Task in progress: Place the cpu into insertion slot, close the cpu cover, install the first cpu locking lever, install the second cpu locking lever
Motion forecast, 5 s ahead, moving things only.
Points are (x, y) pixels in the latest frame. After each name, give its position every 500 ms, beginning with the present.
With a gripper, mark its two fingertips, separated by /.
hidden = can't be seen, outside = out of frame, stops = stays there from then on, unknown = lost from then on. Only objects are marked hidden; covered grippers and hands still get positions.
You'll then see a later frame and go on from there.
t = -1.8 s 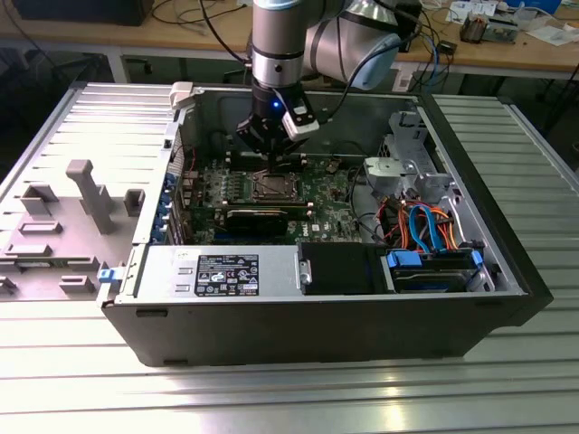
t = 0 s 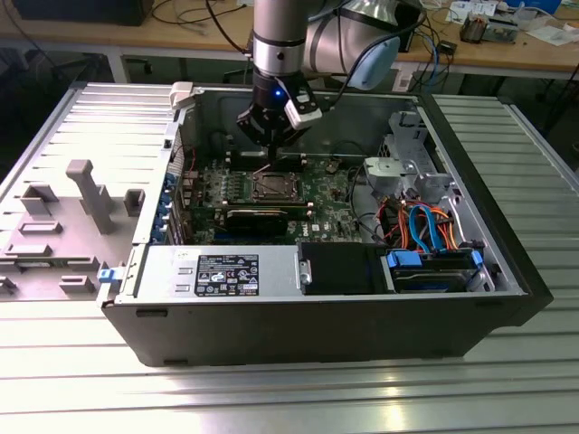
black robot gripper: (271, 163)/(274, 163) (274, 163)/(277, 163) (277, 164)/(280, 164) (279, 168)/(282, 168) stops

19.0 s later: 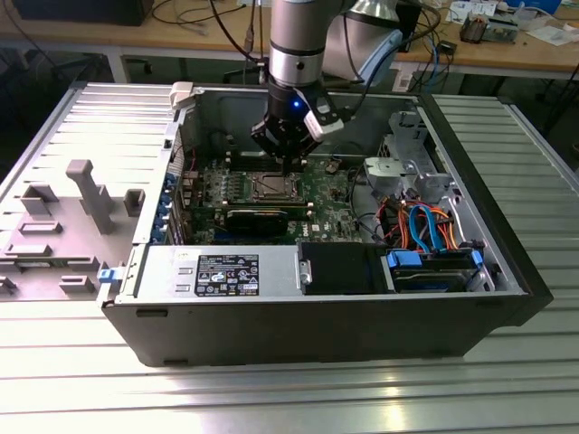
black robot gripper: (284, 175)/(288, 175) (284, 175)/(288, 175) (284, 174)/(288, 174) (284, 176)/(288, 176) (284, 182)/(288, 182) (284, 186)/(288, 186) (283, 187)/(287, 187) (282, 188)/(285, 188) (276, 189)/(280, 189) (271, 190)/(275, 190) (269, 190)/(273, 190)

